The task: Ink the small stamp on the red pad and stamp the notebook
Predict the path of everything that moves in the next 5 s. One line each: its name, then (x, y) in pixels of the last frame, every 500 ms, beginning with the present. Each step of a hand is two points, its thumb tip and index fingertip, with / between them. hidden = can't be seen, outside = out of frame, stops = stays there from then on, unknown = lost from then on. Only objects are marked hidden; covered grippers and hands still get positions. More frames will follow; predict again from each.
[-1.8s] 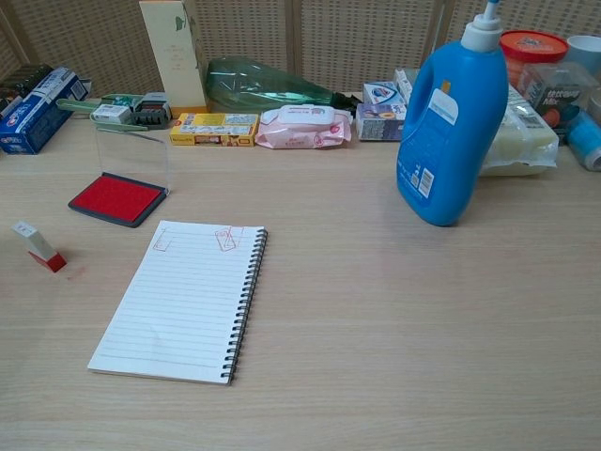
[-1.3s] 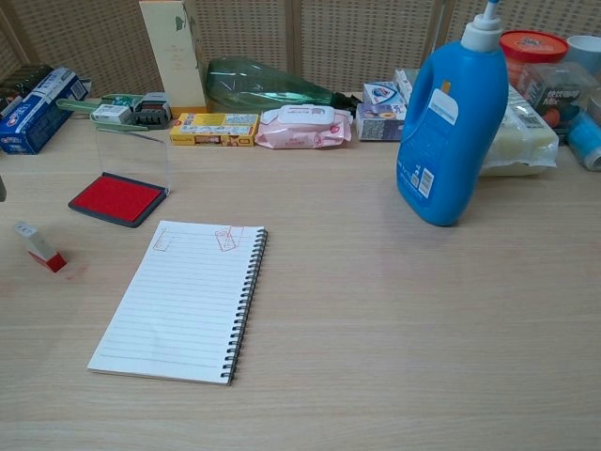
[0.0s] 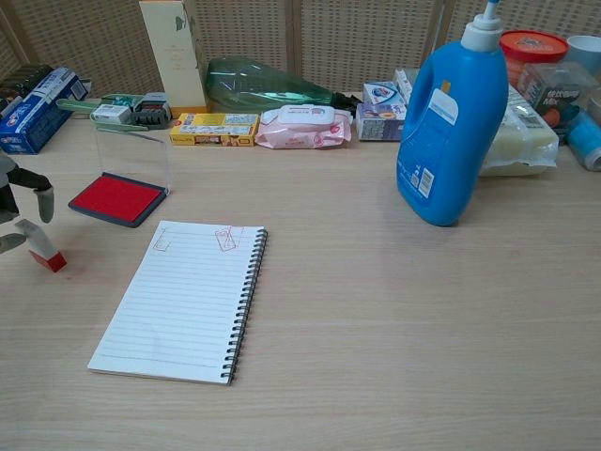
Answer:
small white stamp with red base: (41, 245) (42, 244) (43, 243) (44, 231) (58, 193) (88, 185) (101, 188) (101, 189) (106, 179) (121, 178) (150, 214)
grey robot hand: (23, 237)/(46, 219) (24, 237)/(43, 225) (21, 238)/(39, 228) (22, 226)/(39, 218) (38, 185)/(56, 178) (73, 177)/(90, 172) (88, 181)/(104, 177) (88, 183)/(104, 179) (90, 172)/(108, 168) (102, 170)/(122, 166) (133, 203)/(153, 201)

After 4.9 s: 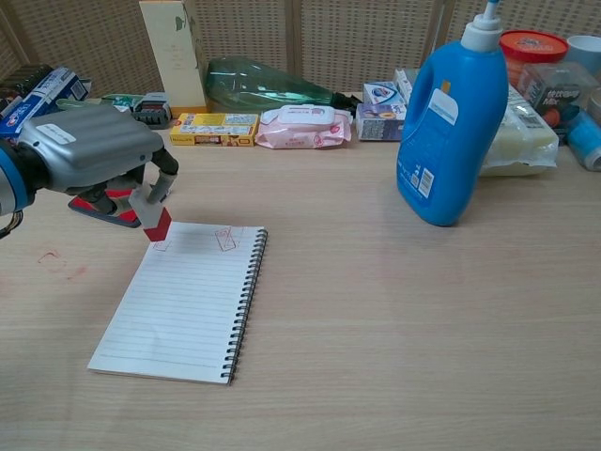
small white stamp with red base: (150, 212) (157, 218) (167, 224) (171, 227) (172, 228) (167, 214) (138, 176) (85, 191) (33, 244) (41, 251) (51, 248)
grey robot hand: (133, 202)/(153, 199) (141, 209)/(160, 206) (152, 214)/(170, 212) (159, 218)/(176, 219) (161, 222)/(178, 222) (154, 207)/(172, 206) (121, 168)/(141, 166) (66, 184)/(88, 181) (13, 238)/(35, 234) (20, 254)/(39, 237) (14, 246)/(32, 224)

